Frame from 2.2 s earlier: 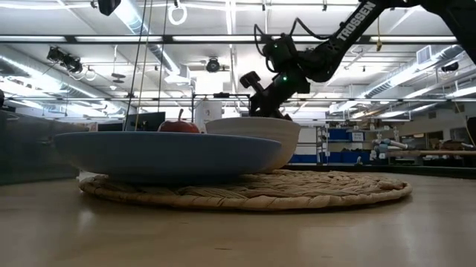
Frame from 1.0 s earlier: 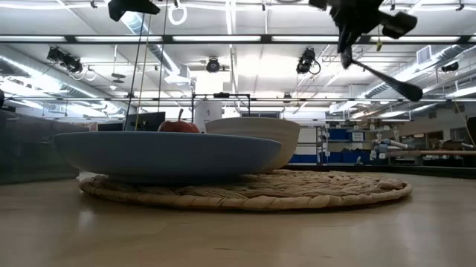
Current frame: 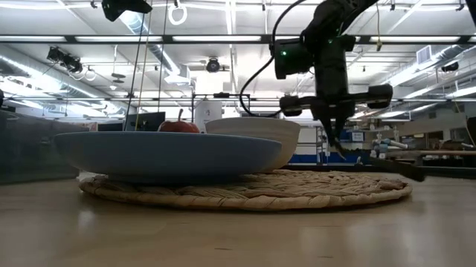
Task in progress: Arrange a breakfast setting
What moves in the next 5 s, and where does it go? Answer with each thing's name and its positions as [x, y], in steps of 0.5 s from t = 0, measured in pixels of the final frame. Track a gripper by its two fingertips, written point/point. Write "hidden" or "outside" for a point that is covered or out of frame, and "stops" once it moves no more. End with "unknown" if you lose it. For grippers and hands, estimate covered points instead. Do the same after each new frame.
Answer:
metal spoon: [380, 162] [370, 166] [359, 169] [351, 172] stops
pink translucent cup: hidden hidden hidden hidden hidden hidden hidden hidden hidden [346, 89] [319, 112]
robot's left gripper: [151, 12]/outside [151, 12]/outside [152, 12]/outside [152, 12]/outside [151, 6]/outside outside outside outside outside outside outside
robot's right gripper: [333, 146]/[334, 146] [327, 154]/[327, 154] [320, 157]/[324, 157] [313, 156]/[325, 157] [300, 103]/[313, 108] [307, 30]/[320, 45] outside outside outside [431, 60]/[430, 61] [317, 101]/[316, 101]

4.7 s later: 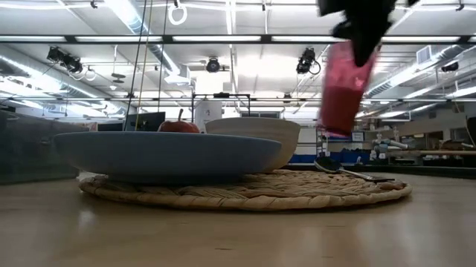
pink translucent cup: [346, 89] [301, 128] [292, 136] stops
robot's right gripper: [361, 68]/[360, 68] [310, 115]/[310, 115] [306, 122]/[303, 122] [301, 107]/[293, 105] [300, 51]/[289, 52] outside/[302, 7] [305, 19]/[293, 25] [312, 27]/[294, 36] outside outside outside

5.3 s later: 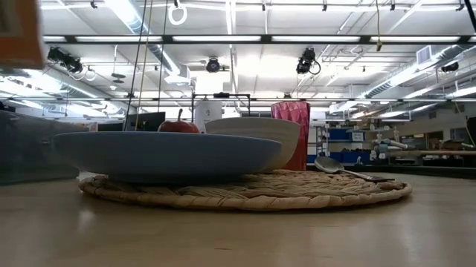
orange Cheerios cereal box: [19, 31] [59, 58] [82, 64] [115, 62] hidden hidden hidden hidden hidden hidden hidden

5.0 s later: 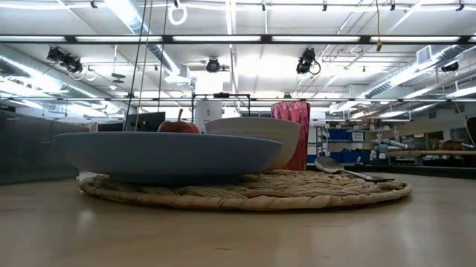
orange Cheerios cereal box: hidden hidden hidden hidden hidden hidden hidden hidden [348, 50] [346, 49] [347, 41]
robot's right gripper: outside outside outside outside outside outside outside [419, 9]/[398, 29] [408, 21]/[392, 42] [413, 19]/[395, 38] [414, 4]/[395, 22]

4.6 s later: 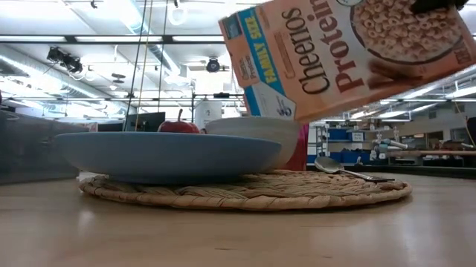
orange Cheerios cereal box: [346, 49] [347, 39] [354, 36] [361, 36] [365, 35] [358, 32] [361, 30] [373, 26] [383, 11] hidden hidden
robot's right gripper: [411, 13]/[393, 32] [413, 0]/[395, 19] outside/[400, 17] [428, 3]/[409, 22] outside/[407, 18] outside/[401, 18] outside/[404, 16] outside/[414, 22] outside/[427, 11] outside outside

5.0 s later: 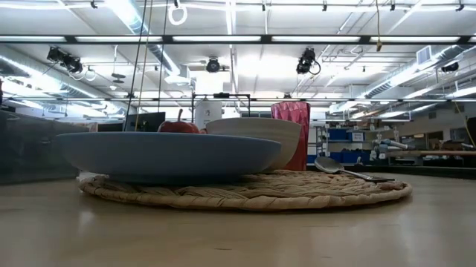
orange Cheerios cereal box: hidden hidden hidden hidden hidden [199, 12] [166, 44] [130, 96] [120, 104] [117, 104] [107, 102]
robot's left gripper: outside outside outside outside outside outside [155, 35]/[168, 32] [123, 90]/[137, 91] [114, 107]/[134, 106] [92, 92]/[115, 92] [57, 64]/[82, 62]

